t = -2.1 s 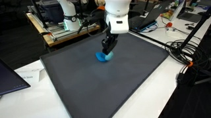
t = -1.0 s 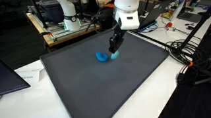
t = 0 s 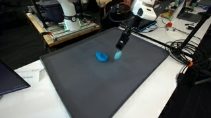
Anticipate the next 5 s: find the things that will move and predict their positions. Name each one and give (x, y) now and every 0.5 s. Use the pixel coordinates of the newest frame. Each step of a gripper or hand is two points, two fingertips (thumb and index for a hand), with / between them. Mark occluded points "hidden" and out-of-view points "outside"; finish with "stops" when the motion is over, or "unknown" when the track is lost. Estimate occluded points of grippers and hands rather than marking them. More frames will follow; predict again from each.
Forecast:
light teal spoon: (118, 53) (110, 55) (104, 55) (101, 53) (98, 54) (93, 55) (91, 49) (96, 39) (99, 34) (100, 33) (102, 34)
gripper: (120, 46)/(123, 43) (111, 49)/(114, 46) (100, 52)/(104, 47) (93, 52)/(97, 46) (89, 55)/(93, 48) (82, 57)/(85, 50) (80, 47)/(84, 39) (89, 33)/(93, 28) (96, 24)/(99, 21) (96, 24)/(100, 21) (100, 21)/(104, 19)

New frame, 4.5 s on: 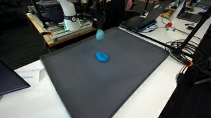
light teal spoon: (100, 33) (102, 35) (105, 36) (107, 37) (108, 38) (109, 39) (110, 39) (109, 40) (107, 41) (104, 44) (104, 50)
gripper: (96, 24)/(100, 21) (101, 21)/(105, 19) (102, 21)/(106, 19) (104, 29)/(108, 26) (103, 30)/(108, 28) (108, 31)/(112, 28) (109, 31)/(114, 29) (106, 28)/(110, 26) (104, 29)/(108, 27) (102, 38)/(106, 35) (103, 44)/(106, 41)

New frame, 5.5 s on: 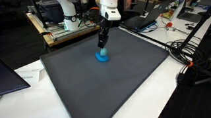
light teal spoon: (103, 51) (103, 51) (105, 52) (105, 52) (105, 52) (105, 52) (105, 50) (106, 47) (108, 48) (108, 49) (106, 49)
gripper: (102, 44)/(104, 41) (103, 45)/(104, 42) (105, 45)/(105, 42) (105, 45)/(105, 43) (105, 45)/(103, 43) (106, 45)/(102, 43) (107, 45)/(102, 44) (106, 43)/(101, 41) (108, 41)/(104, 38) (103, 44)/(102, 40) (101, 43)/(101, 39)

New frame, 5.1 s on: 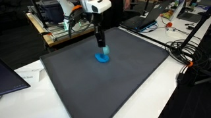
light teal spoon: (105, 49) (105, 46) (103, 48) (100, 39) (103, 36) (107, 35) (112, 33) (114, 34) (116, 36) (117, 41) (116, 47)
human hand on the right: (124, 7)/(125, 10) (124, 7)/(125, 10) (125, 7)/(126, 10) (125, 7)/(126, 9) (125, 7)/(126, 9) (125, 7)/(126, 9) (126, 7)/(127, 9) outside outside (115, 2)/(117, 4) (112, 3)/(114, 5)
gripper: (101, 43)/(101, 39) (101, 41)/(101, 36) (99, 40)/(100, 36) (96, 30)/(98, 27) (100, 27)/(102, 23) (102, 27)/(104, 23) (113, 22)/(114, 21) (120, 21)/(120, 21) (122, 25)/(121, 26) (123, 32)/(122, 32) (122, 38)/(122, 38)

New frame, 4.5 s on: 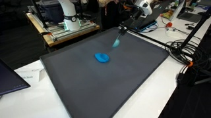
light teal spoon: (117, 42) (116, 47) (115, 50) (115, 53) (115, 54) (115, 55) (114, 56) (113, 57) stops
human hand on the right: (115, 2)/(117, 4) (112, 3)/(114, 5) (110, 3)/(112, 5) (108, 3)/(111, 5) outside outside outside outside outside outside outside
gripper: (122, 32)/(122, 33) (122, 38)/(122, 39) (121, 42)/(121, 42) (120, 45)/(121, 44) (119, 47)/(121, 45) (117, 49)/(119, 46) (115, 51)/(117, 47) (113, 52)/(115, 48) (113, 52)/(115, 48) (111, 53)/(114, 48) (110, 56)/(112, 50)

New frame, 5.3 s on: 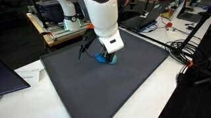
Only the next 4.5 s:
light teal spoon: (112, 59) (111, 58) (107, 56) (106, 50) (108, 46) (108, 43) (108, 44) (108, 47) (109, 50) (109, 51)
gripper: (109, 57)/(111, 51) (106, 58)/(108, 52) (101, 55)/(103, 49) (99, 48)/(102, 41) (101, 41)/(104, 36) (102, 36)/(104, 32) (102, 37)/(104, 33) (103, 40)/(106, 37) (102, 43)/(106, 40) (103, 44)/(107, 41)

